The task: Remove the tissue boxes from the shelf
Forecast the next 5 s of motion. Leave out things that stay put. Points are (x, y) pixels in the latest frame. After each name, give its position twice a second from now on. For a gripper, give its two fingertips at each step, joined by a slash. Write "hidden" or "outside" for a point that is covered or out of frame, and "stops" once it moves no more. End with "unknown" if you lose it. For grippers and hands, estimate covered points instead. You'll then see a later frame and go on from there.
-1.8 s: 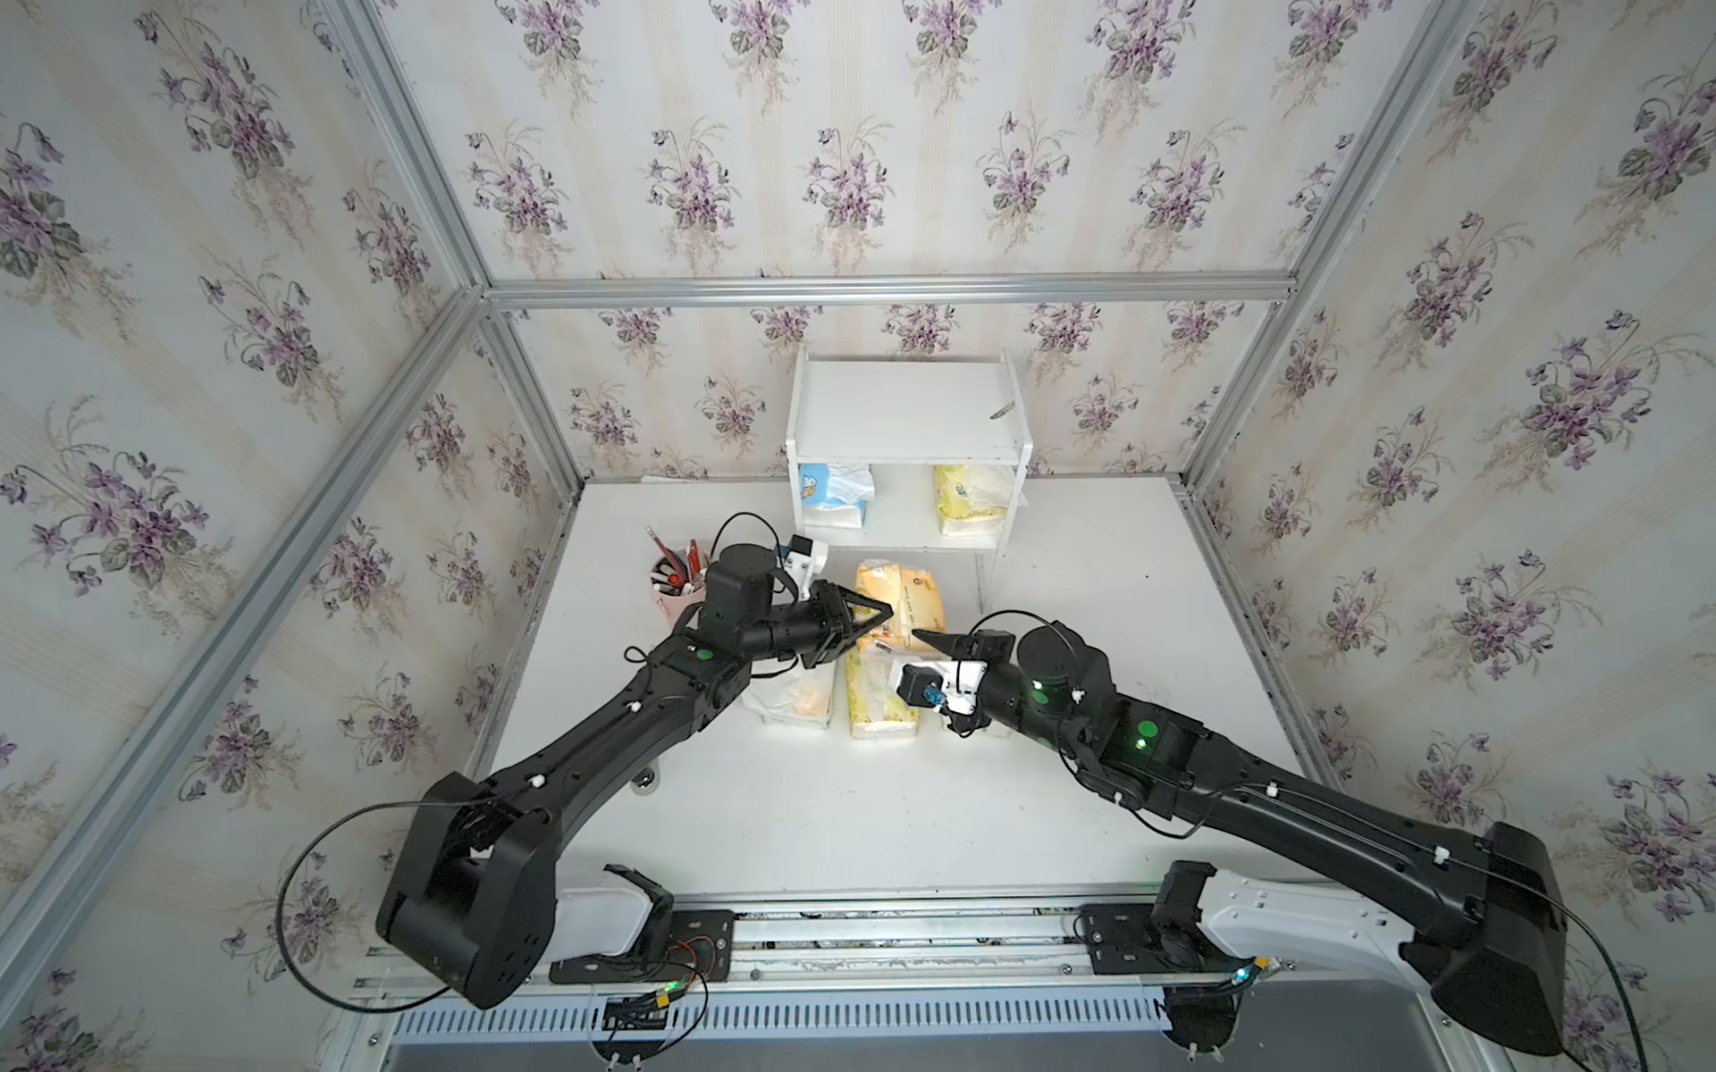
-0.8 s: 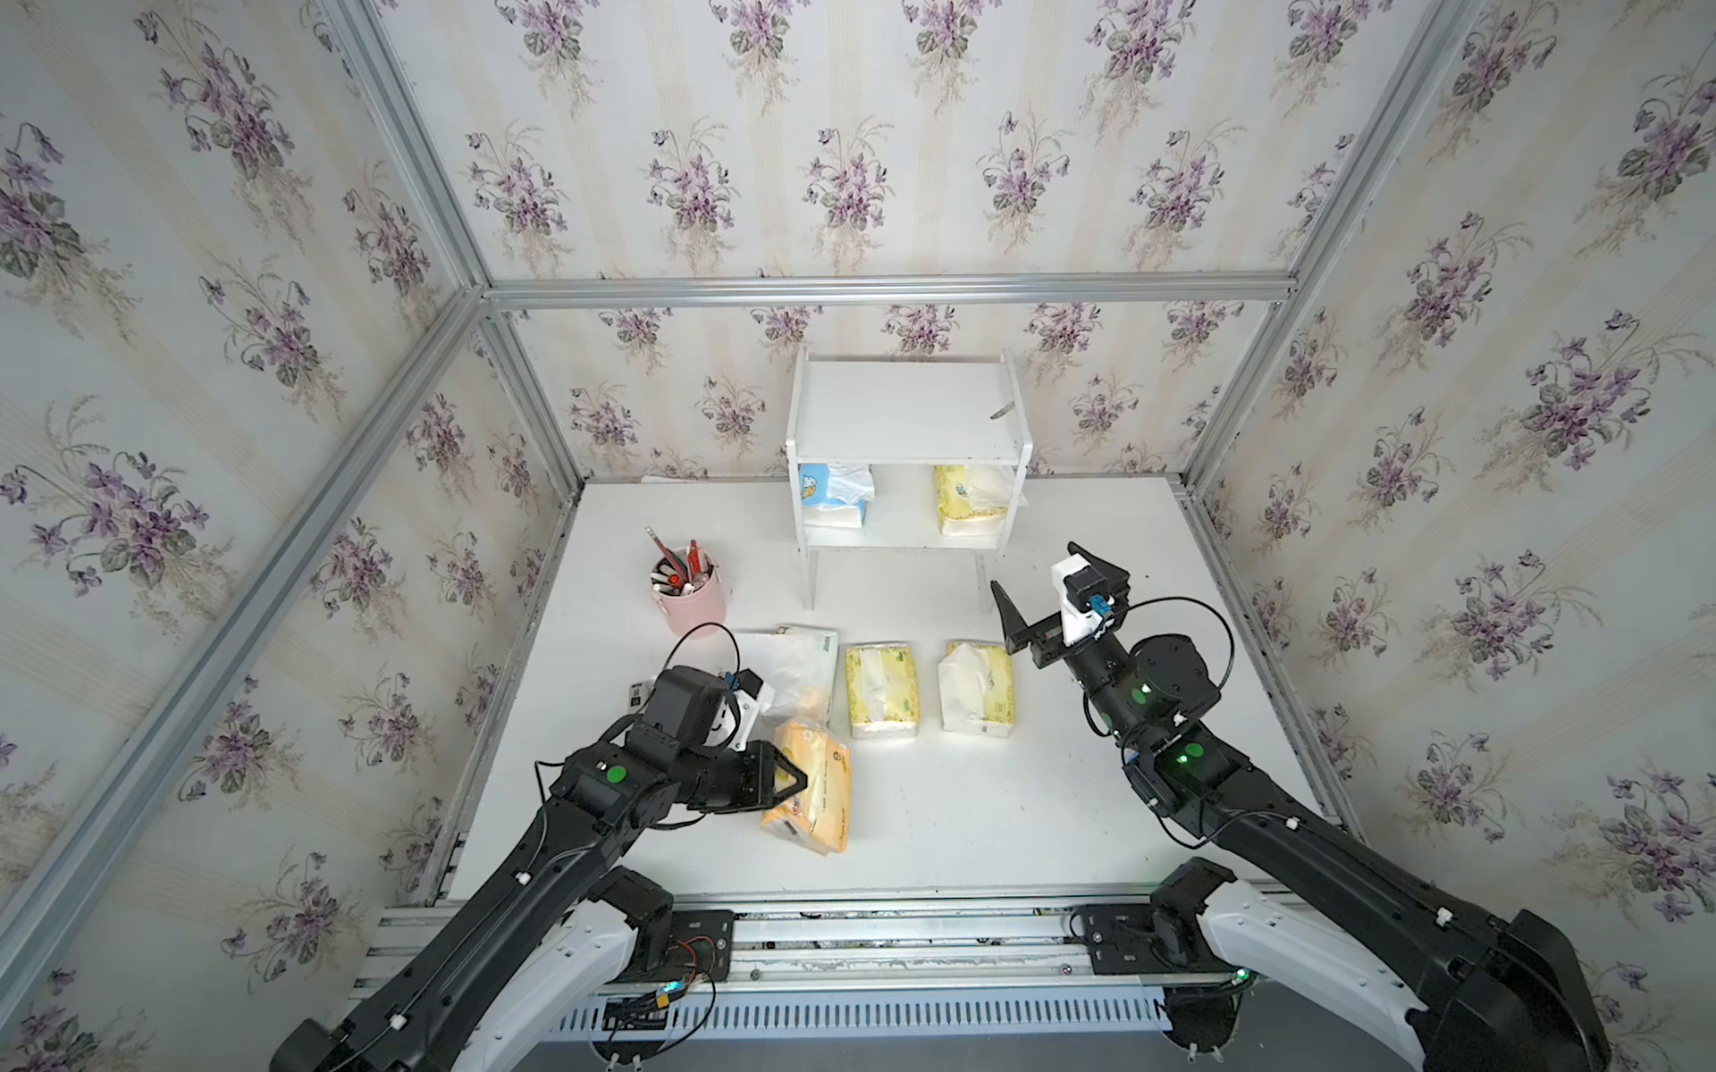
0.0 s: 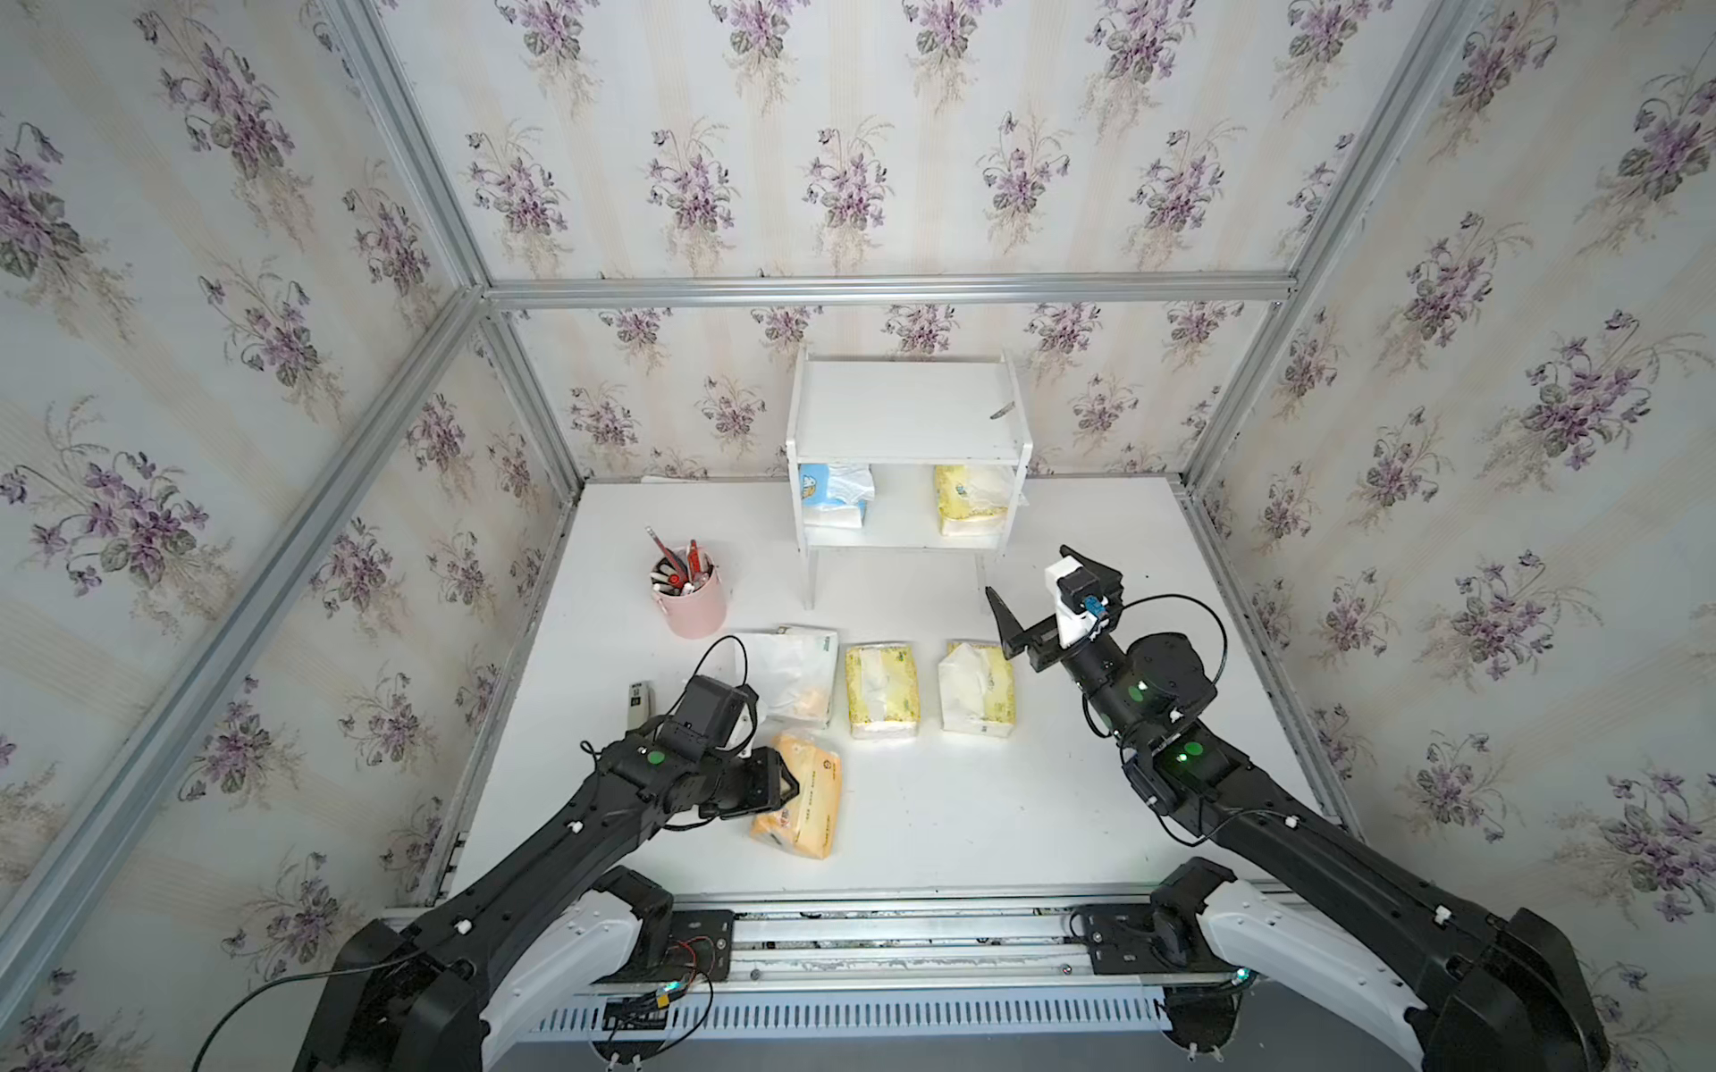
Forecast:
blue tissue pack: (837, 490) (837, 490) (837, 490) (837, 490) (837, 490) (837, 490) (837, 490) (841, 495) (865, 517) (878, 560) (889, 601)
robot's left gripper: (772, 795)/(798, 790) (751, 788)/(791, 780) (726, 748)/(783, 728) (692, 687)/(741, 643) (713, 690)/(747, 644) (720, 691)/(752, 646) (717, 690)/(751, 646) (716, 687)/(751, 644) (725, 673)/(756, 633) (775, 645)/(799, 610) (830, 631)/(856, 600)
robot's right gripper: (990, 588)/(1060, 550) (988, 597)/(1057, 555) (961, 623)/(1018, 565) (904, 625)/(930, 560) (852, 571)/(857, 529) (830, 535)/(830, 500) (828, 522)/(826, 498) (839, 518)/(838, 514) (862, 553)/(862, 549) (884, 612)/(884, 608) (885, 654)/(885, 650)

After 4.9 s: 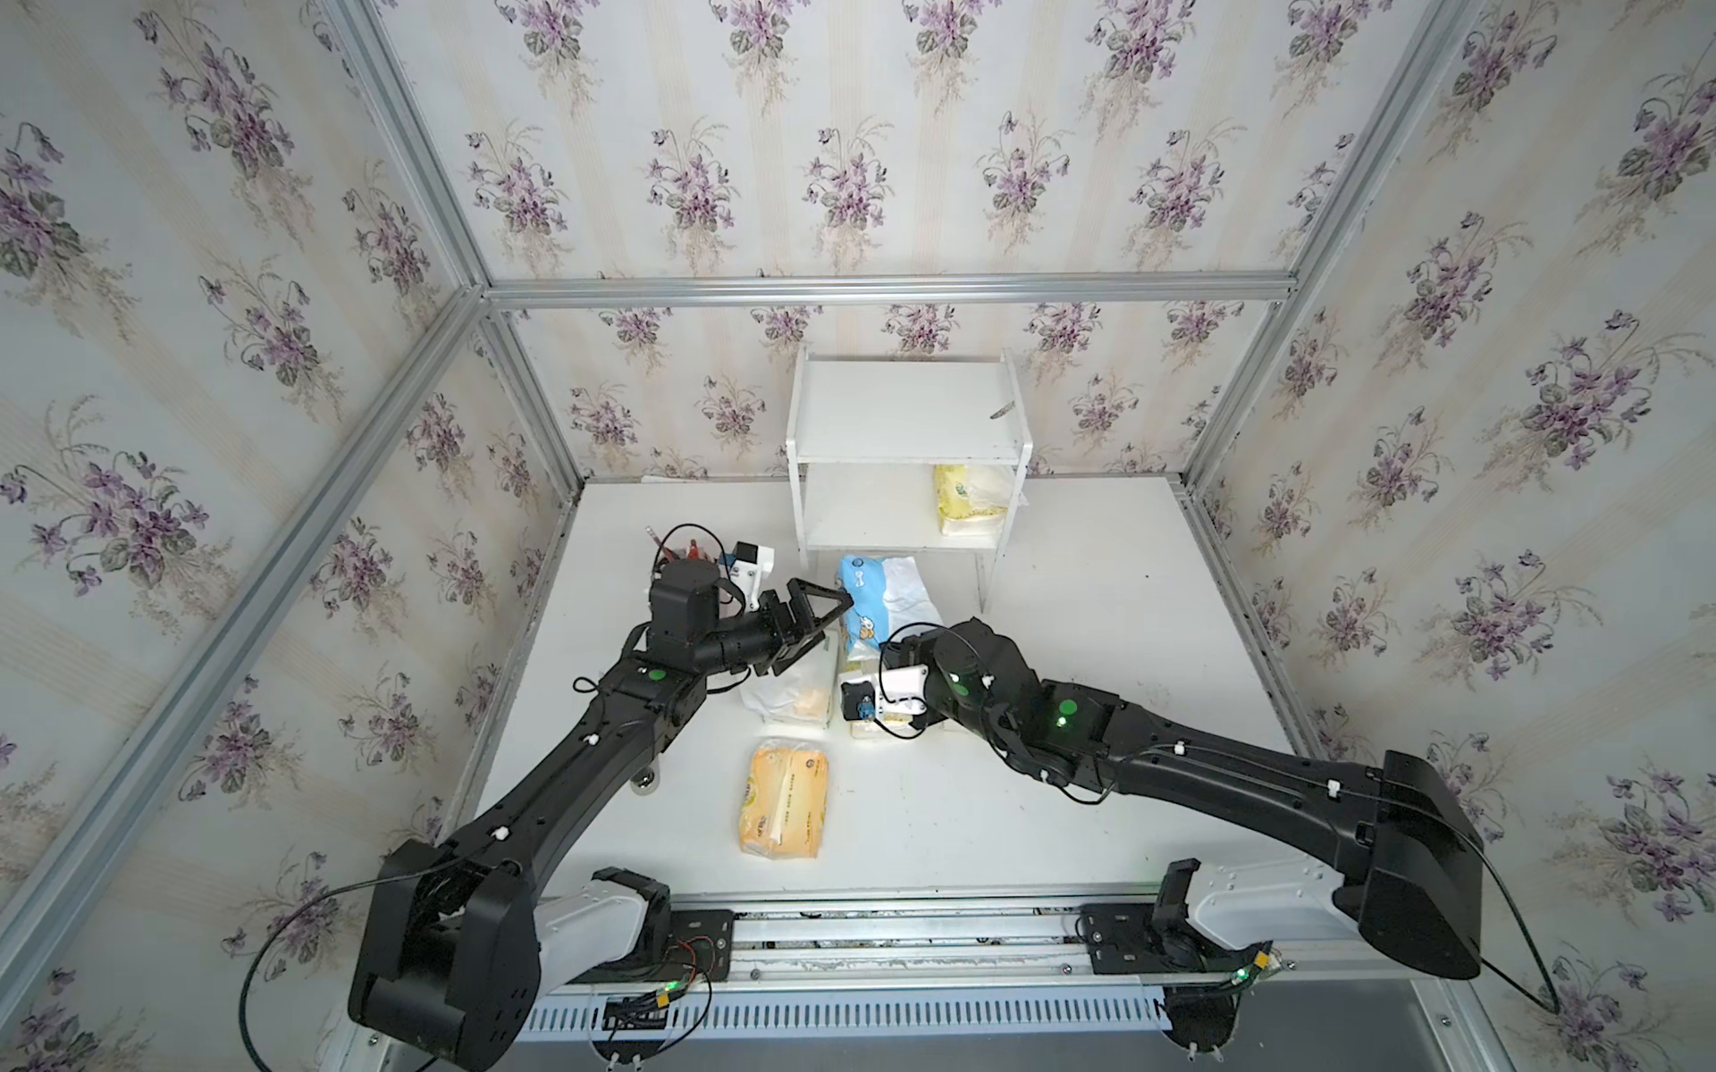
blue tissue pack: (888, 600) (898, 603) (896, 606) (897, 661) (901, 745) (893, 783) stops
robot's left gripper: (824, 632)/(850, 601) (859, 621)/(871, 609) (862, 622)/(870, 615) (867, 663)/(876, 659) (867, 744)/(877, 742) (856, 781)/(869, 779) (849, 788)/(872, 784) (842, 795)/(873, 789) (820, 756)/(869, 751) (751, 698)/(812, 677) (726, 714)/(773, 676)
robot's right gripper: (885, 649)/(885, 645) (889, 656)/(890, 652) (888, 667)/(896, 626) (922, 625)/(969, 556) (1000, 553)/(1081, 509) (999, 548)/(1078, 509) (997, 548)/(1075, 509) (998, 549)/(1076, 511) (1006, 557)/(1085, 518) (988, 572)/(1060, 521) (938, 600)/(985, 537)

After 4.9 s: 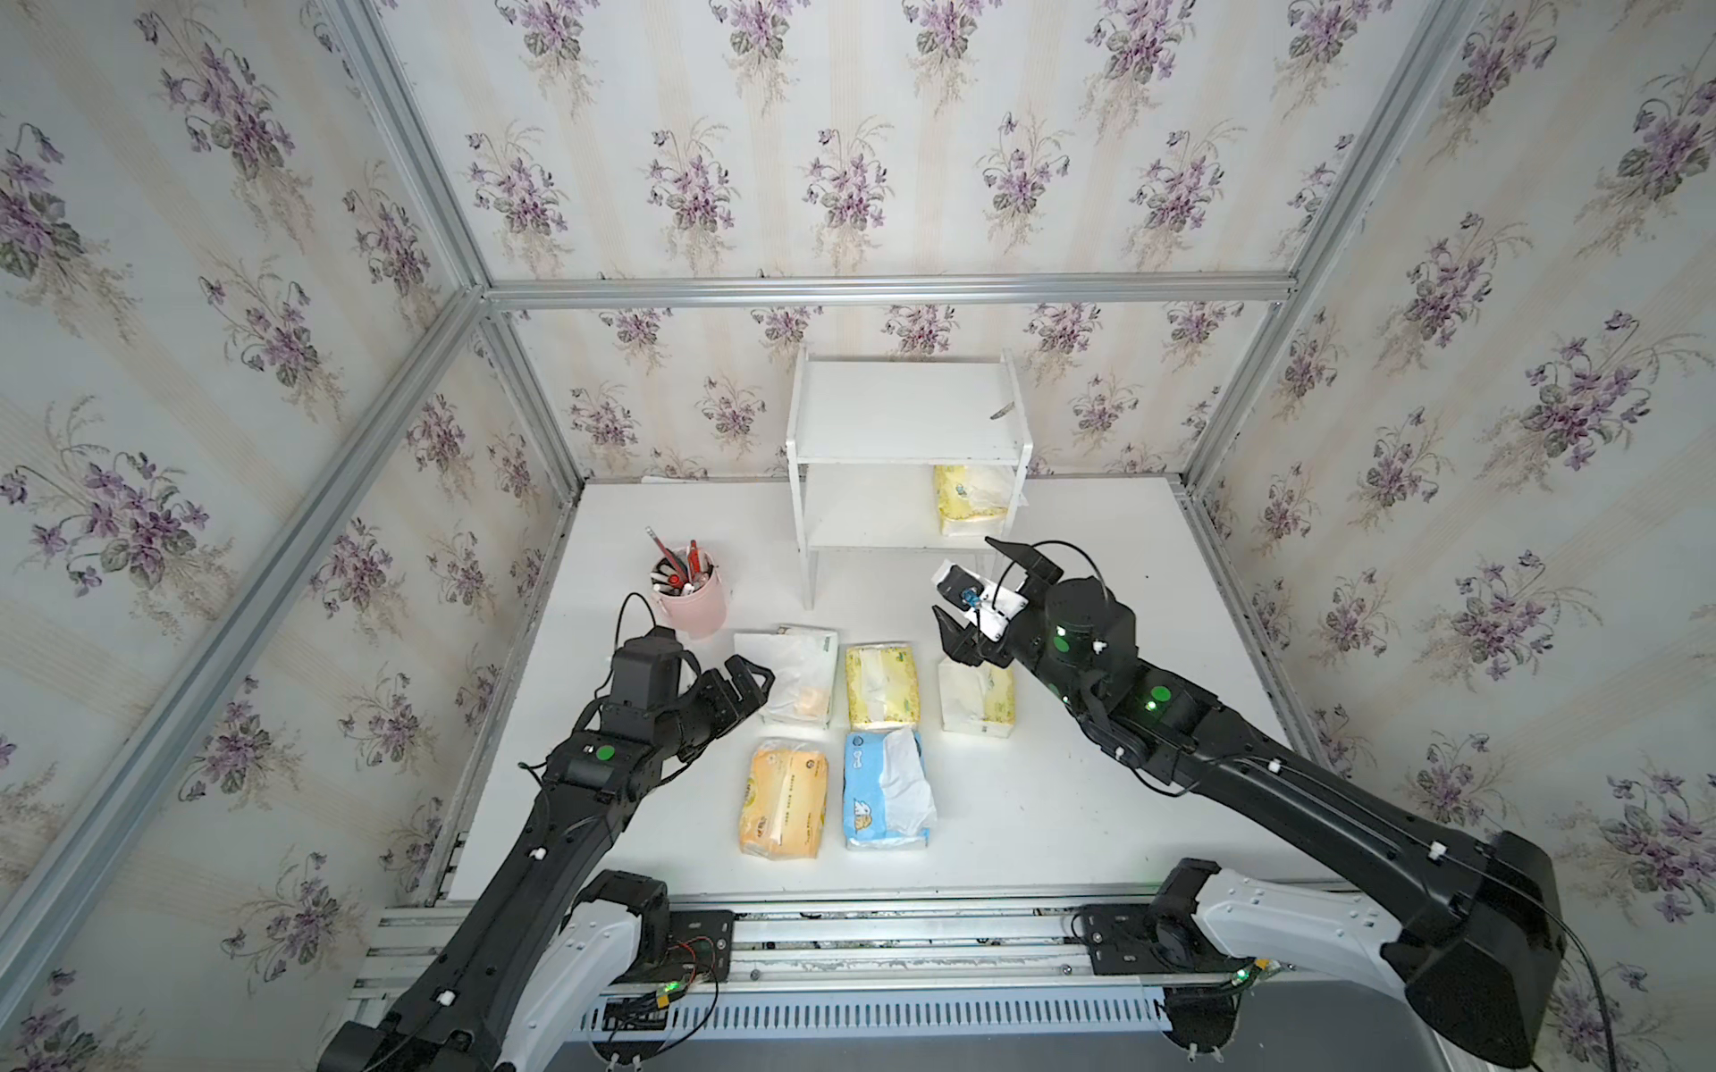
yellow tissue pack: (971, 493) (971, 493) (971, 493) (971, 493) (971, 493) (957, 508) (926, 553) (904, 601) (904, 609) (895, 602) (878, 610)
robot's left gripper: (725, 714)/(772, 676) (727, 718)/(772, 679) (728, 719)/(773, 679) (729, 721)/(774, 680) (735, 714)/(779, 673) (755, 684)/(793, 645) (786, 642)/(819, 607) (835, 630)/(869, 599) (872, 621)/(886, 609) (871, 606)/(878, 602) (844, 621)/(853, 622)
robot's right gripper: (939, 604)/(989, 541) (953, 565)/(977, 512) (961, 536)/(975, 489) (959, 534)/(967, 494) (958, 525)/(959, 520) (948, 539)/(949, 536) (922, 585)/(923, 582) (903, 653)/(903, 651) (902, 656)/(903, 653) (903, 673)/(913, 642) (985, 611)/(1016, 570)

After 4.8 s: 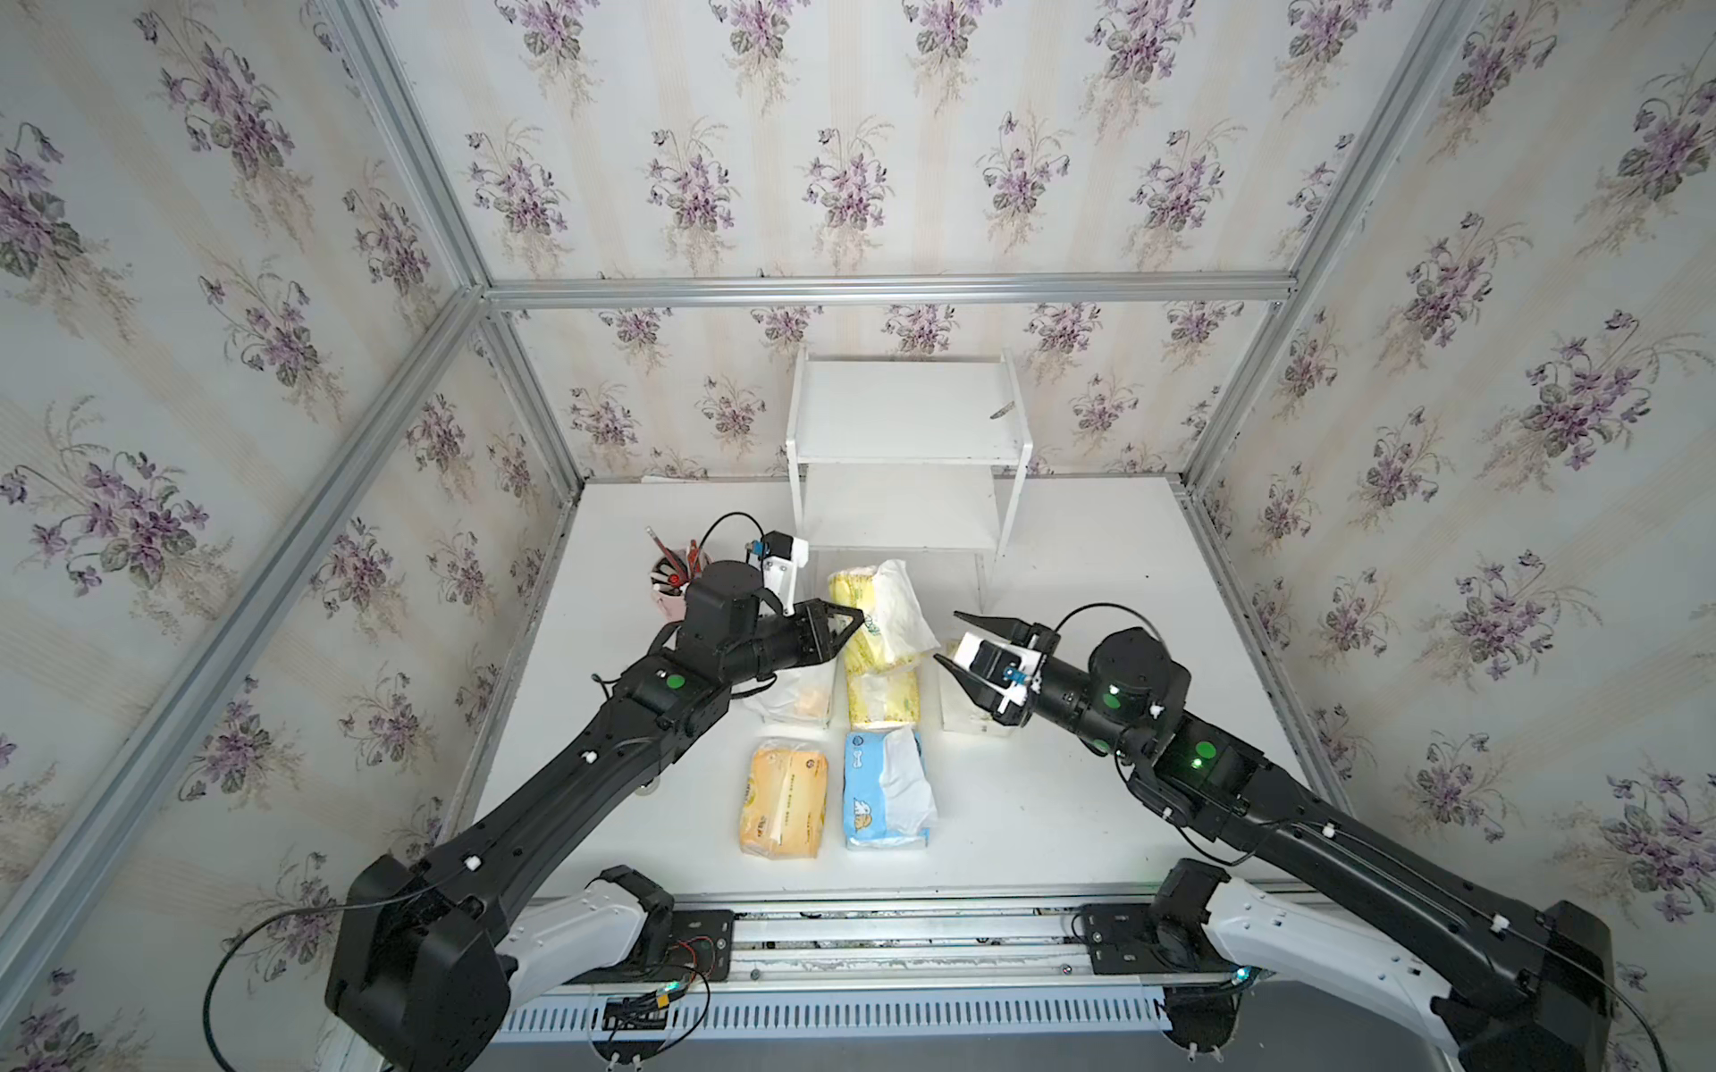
yellow tissue pack: (877, 616) (879, 600) (904, 608) (906, 611) (906, 611) (910, 611) (930, 661) (952, 724) (972, 775) (979, 776) (987, 777)
robot's left gripper: (853, 617)/(862, 616) (853, 598)/(861, 603) (874, 598)/(880, 608) (875, 601)/(881, 612) (878, 604)/(883, 615) (879, 600)/(889, 619) (844, 584)/(879, 634) (719, 582)/(792, 597) (699, 593)/(774, 600) stops
robot's right gripper: (937, 654)/(957, 614) (994, 600)/(1022, 565) (960, 601)/(968, 568) (950, 626)/(950, 585) (935, 620)/(935, 590) (934, 611)/(934, 602) (953, 609)/(955, 604) (991, 683)/(994, 679) (999, 781)/(1003, 780) (1001, 782)/(1010, 783) (999, 767)/(1028, 772)

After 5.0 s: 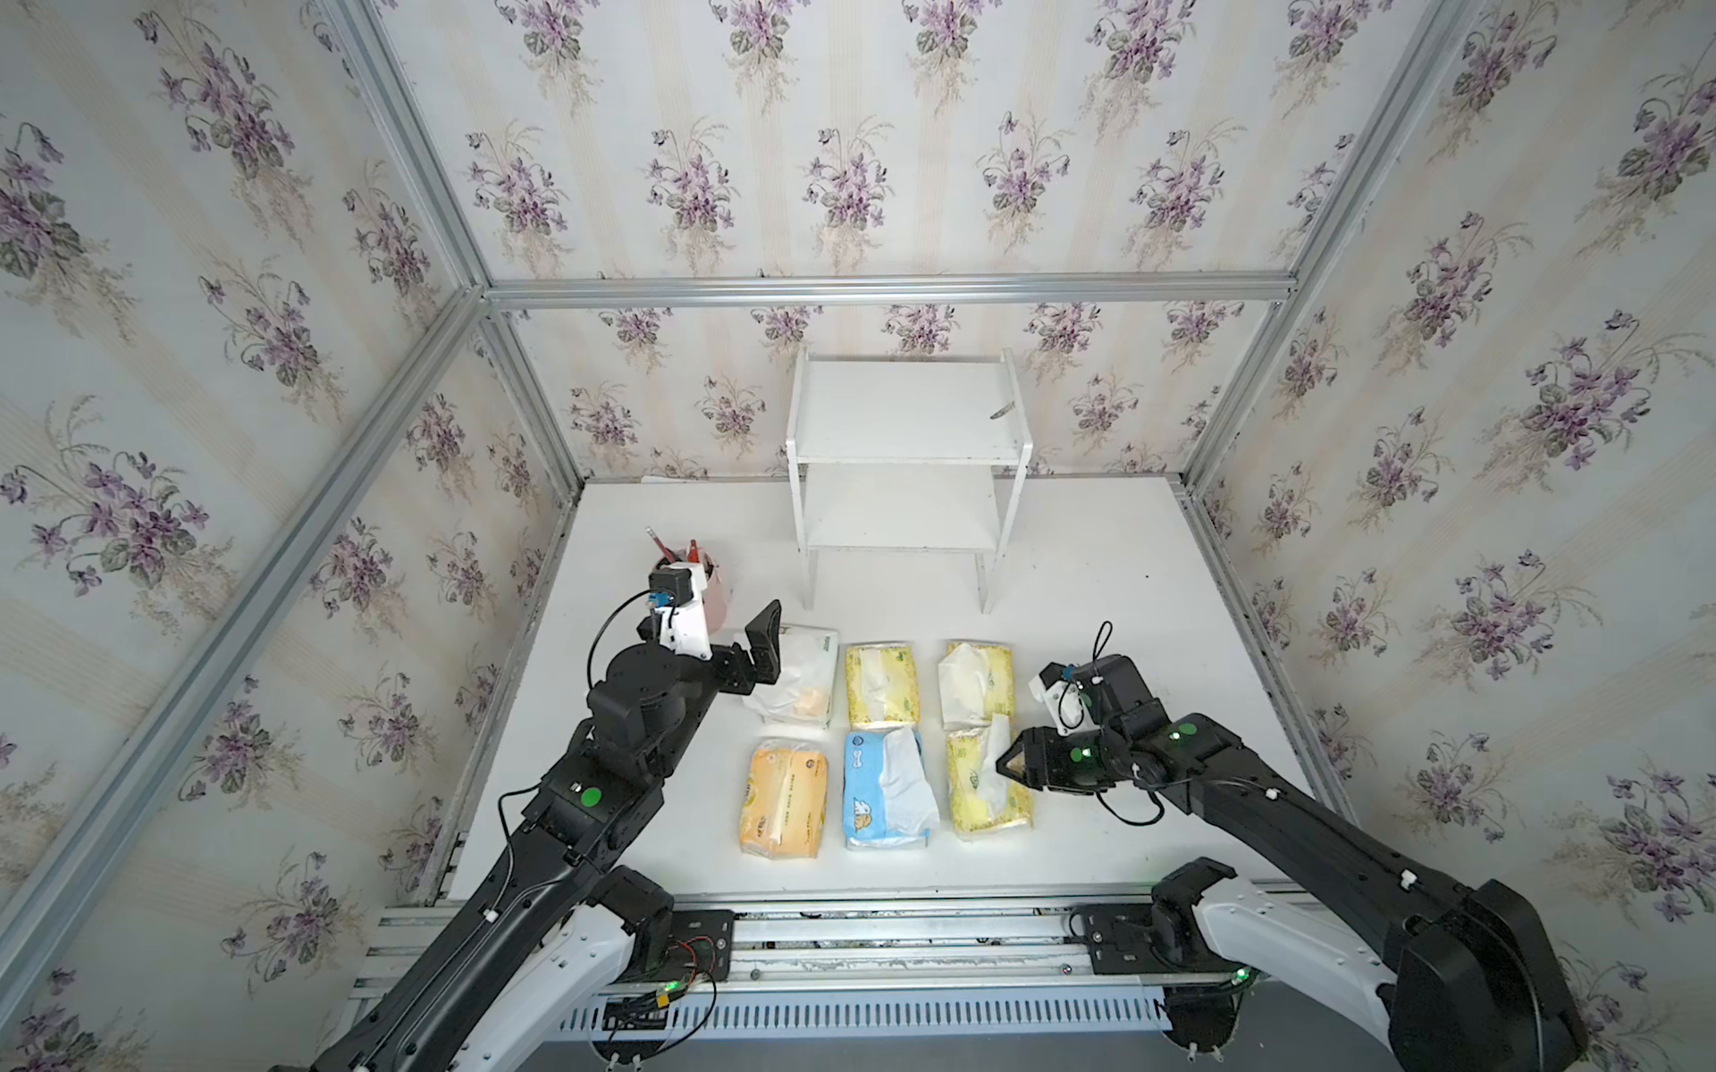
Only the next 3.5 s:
robot's left gripper: (703, 598)/(777, 603) (687, 597)/(763, 597) (650, 600)/(730, 592) (589, 627)/(668, 601) (560, 658)/(637, 627) (591, 657)/(661, 639) (631, 638)/(697, 632) (640, 623)/(706, 621)
robot's right gripper: (999, 767)/(1028, 772) (1016, 711)/(1054, 717) (1059, 593)/(1127, 605) (1148, 606)/(1218, 637) (1128, 621)/(1194, 643) (1105, 609)/(1170, 620) (1103, 610)/(1169, 620) (1088, 609)/(1152, 612)

